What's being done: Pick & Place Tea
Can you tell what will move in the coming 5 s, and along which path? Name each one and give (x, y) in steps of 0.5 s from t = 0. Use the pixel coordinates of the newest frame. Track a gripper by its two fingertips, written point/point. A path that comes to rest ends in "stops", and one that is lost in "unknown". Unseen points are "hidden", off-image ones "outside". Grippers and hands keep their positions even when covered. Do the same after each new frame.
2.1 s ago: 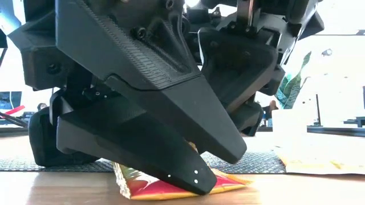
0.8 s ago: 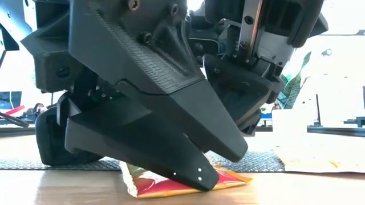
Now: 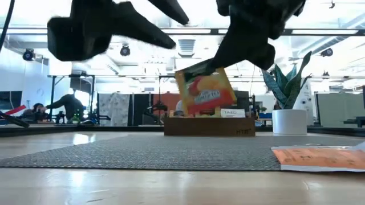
yellow and red tea packet: (206, 88) (200, 87) (176, 87) (174, 105) (184, 112) (184, 116) stops
orange and white tea packet: (325, 158) (325, 158) (325, 158) (325, 158) (325, 158) (334, 159) stops
robot's left gripper: (176, 45)/(188, 24) (160, 48)/(169, 38) (156, 60)/(160, 52) (139, 67)/(143, 60) (140, 70)/(144, 63) (140, 69)/(144, 62) (140, 69)/(144, 62) (140, 70)/(144, 62) (139, 71)/(143, 64) (145, 71)/(148, 64) (194, 76)/(200, 65)
robot's right gripper: (215, 69)/(215, 69) (206, 73)/(206, 73) (183, 77)/(183, 77) (181, 96)/(181, 96) (190, 104)/(190, 104) (187, 105)/(187, 105) (189, 108)/(189, 108) (192, 105)/(194, 107) (206, 91)/(207, 93) (277, 109)/(278, 112) (300, 102)/(300, 106)

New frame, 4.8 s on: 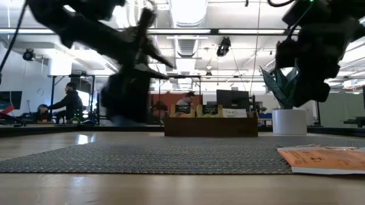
yellow and red tea packet: (319, 147) (319, 147) (319, 147) (312, 147) (298, 148) (282, 149) (282, 149) (282, 149) (259, 147) stops
orange and white tea packet: (334, 159) (334, 159) (334, 159) (321, 159) (295, 158) (263, 160) stops
robot's left gripper: (167, 77)/(171, 68) (230, 88)/(238, 76) (290, 119)/(304, 103) (256, 149)/(270, 137) (251, 140)/(264, 129) (268, 121)/(280, 108) (250, 102)/(263, 89) (239, 125)/(252, 114) (235, 128)/(246, 119) (237, 114)/(250, 101) (262, 116)/(275, 101)
robot's right gripper: (295, 103)/(295, 107) (322, 114)/(319, 119) (341, 105)/(337, 113) (350, 134)/(351, 145) (331, 140)/(333, 149) (298, 114)/(299, 126) (309, 115)/(309, 120) (319, 139)/(319, 143) (290, 134)/(289, 140) (294, 127)/(293, 131) (250, 118)/(249, 124)

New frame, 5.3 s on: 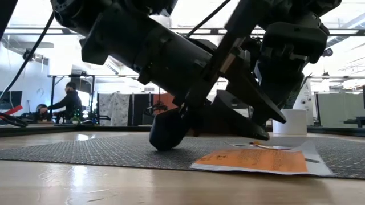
yellow and red tea packet: (259, 147) (258, 147) (260, 147) (267, 148) (273, 148) (272, 148) (271, 148) (271, 148) (266, 134) (255, 102) (248, 76)
orange and white tea packet: (264, 160) (263, 161) (265, 161) (267, 162) (276, 163) (268, 164) (258, 165) stops
robot's left gripper: (266, 135)/(280, 121) (259, 158)/(274, 145) (260, 141)/(278, 132) (248, 151)/(265, 144) (251, 151)/(268, 144) (247, 155)/(264, 148) (246, 156)/(263, 149) (247, 155)/(263, 148) (253, 125)/(270, 115) (222, 50)/(234, 39) (201, 19)/(211, 9)
robot's right gripper: (255, 122)/(252, 129) (258, 129)/(254, 134) (258, 128)/(253, 134) (263, 131)/(259, 137) (262, 134)/(259, 143) (267, 141)/(264, 149) (277, 141)/(273, 148) (280, 143)/(278, 148) (266, 126)/(266, 126) (257, 78)/(257, 78) (255, 61)/(255, 61)

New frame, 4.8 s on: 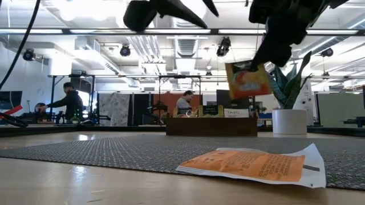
yellow and red tea packet: (249, 79) (248, 71) (218, 78) (190, 93) (183, 106) (186, 114) (184, 113) stops
robot's left gripper: (206, 27)/(216, 17) (197, 13)/(206, 4) (196, 33)/(204, 26) (164, 26)/(171, 20) (136, 39)/(141, 33) (129, 41)/(133, 35) (129, 42)/(134, 36) (129, 47)/(134, 41) stops
robot's right gripper: (254, 65)/(254, 65) (254, 58)/(254, 58) (225, 66)/(225, 66) (193, 84)/(193, 84) (189, 94)/(189, 94) (187, 106)/(187, 106) (193, 110)/(193, 110) (192, 107)/(193, 109) (192, 98)/(195, 100) (199, 95)/(201, 98) (200, 95)/(202, 98)

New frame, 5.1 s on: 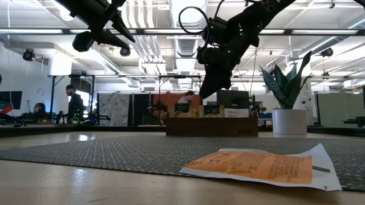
orange and white tea packet: (266, 167) (266, 167) (266, 167) (266, 167) (266, 167) (266, 167) (266, 167) (266, 167) (267, 167) (272, 168) (278, 169)
robot's left gripper: (129, 47)/(134, 41) (129, 47)/(134, 41) (129, 47)/(134, 41) (129, 47)/(134, 41) (129, 47)/(134, 41) (129, 47)/(134, 41) (129, 47)/(135, 41) (162, 12)/(165, 1) (197, 5)/outside (187, 63)/(195, 47) (205, 106)/(215, 85)
robot's right gripper: (200, 95)/(202, 98) (203, 96)/(204, 99) (202, 96)/(203, 98) (202, 96)/(203, 98) (203, 96)/(204, 99) (207, 83)/(207, 87) (228, 60)/(227, 65) (284, 56)/(282, 65) (291, 25)/(288, 40) (291, 83)/(295, 95) (340, 120)/(349, 134)

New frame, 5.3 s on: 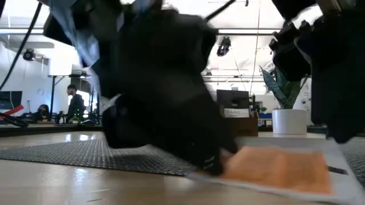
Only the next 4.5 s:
orange and white tea packet: (282, 170) (284, 169) (285, 168) (295, 156) (325, 150) (336, 133) (326, 115) (324, 108) (305, 83) (270, 41)
robot's left gripper: (216, 163)/(231, 145) (208, 169)/(222, 154) (217, 162)/(233, 146) (246, 125)/(265, 102) (272, 84)/(292, 57) (268, 84)/(284, 64) (273, 76)/(287, 58) (275, 74)/(286, 59) (275, 72)/(275, 72) (235, 76)/(235, 76)
robot's right gripper: (321, 119)/(333, 135) (292, 144)/(316, 169) (290, 151)/(305, 165) (307, 128)/(307, 128) outside outside outside (337, 81)/(337, 81) (289, 57)/(289, 57) (262, 14)/(265, 30)

